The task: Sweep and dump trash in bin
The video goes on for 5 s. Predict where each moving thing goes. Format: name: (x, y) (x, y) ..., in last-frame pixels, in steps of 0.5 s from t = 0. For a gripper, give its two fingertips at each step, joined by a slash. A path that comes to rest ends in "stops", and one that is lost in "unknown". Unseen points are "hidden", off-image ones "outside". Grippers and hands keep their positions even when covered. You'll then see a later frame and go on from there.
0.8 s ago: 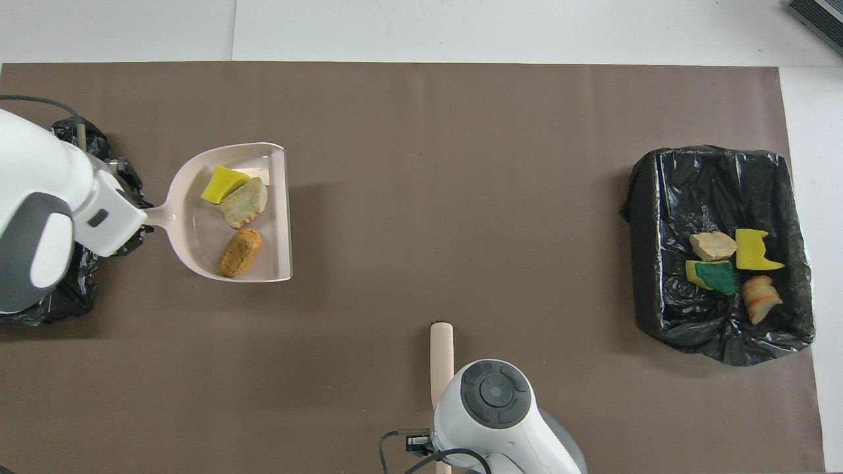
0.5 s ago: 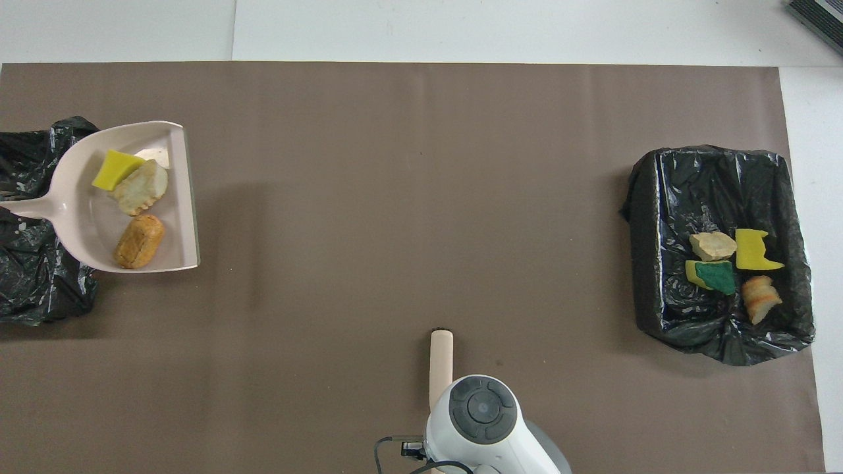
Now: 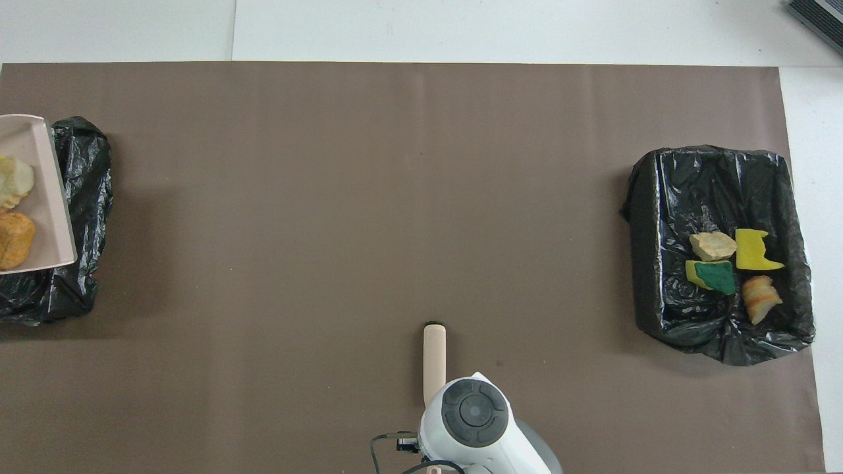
pale pink dustpan: (18, 194) (6, 200) (3, 203) hidden hidden hidden (42, 154) (173, 140) (286, 138) (377, 152) (399, 171)
pale bread piece: (11, 182) hidden hidden hidden (3, 230) hidden hidden hidden hidden hidden hidden
brown bread roll: (12, 241) hidden hidden hidden (10, 285) (5, 280) (5, 280) (5, 280) hidden (5, 280) (5, 280)
robot's left gripper: outside outside outside outside outside outside outside (92, 156)/(89, 136) (258, 182)/(246, 168) (369, 210)/(354, 205) (417, 227)/(400, 225)
robot's right gripper: (440, 449)/(426, 449) (440, 439)/(427, 439) (453, 419)/(406, 421) (503, 332)/(452, 328) (595, 262)/(541, 254) (708, 240)/(643, 234) (777, 232)/(705, 220) (792, 237)/(720, 225) (807, 234)/(735, 225) stops

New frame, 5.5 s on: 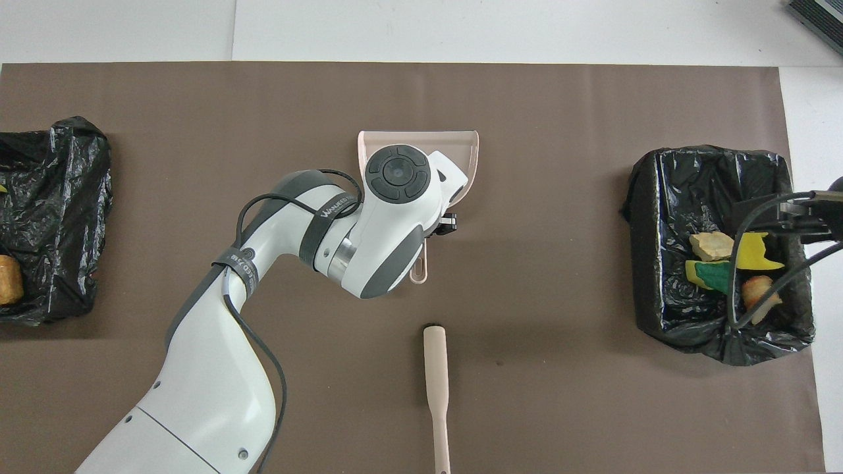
robot's left gripper: (428, 232)/(411, 233) (445, 234)/(412, 236) (403, 196)/(351, 195) (272, 177)/(212, 165) (183, 203)/(111, 187) (139, 237)/(58, 221) (122, 242)/(45, 232) (122, 242)/(44, 232) (93, 238)/(12, 231) (91, 237)/(9, 229) (80, 237)/outside

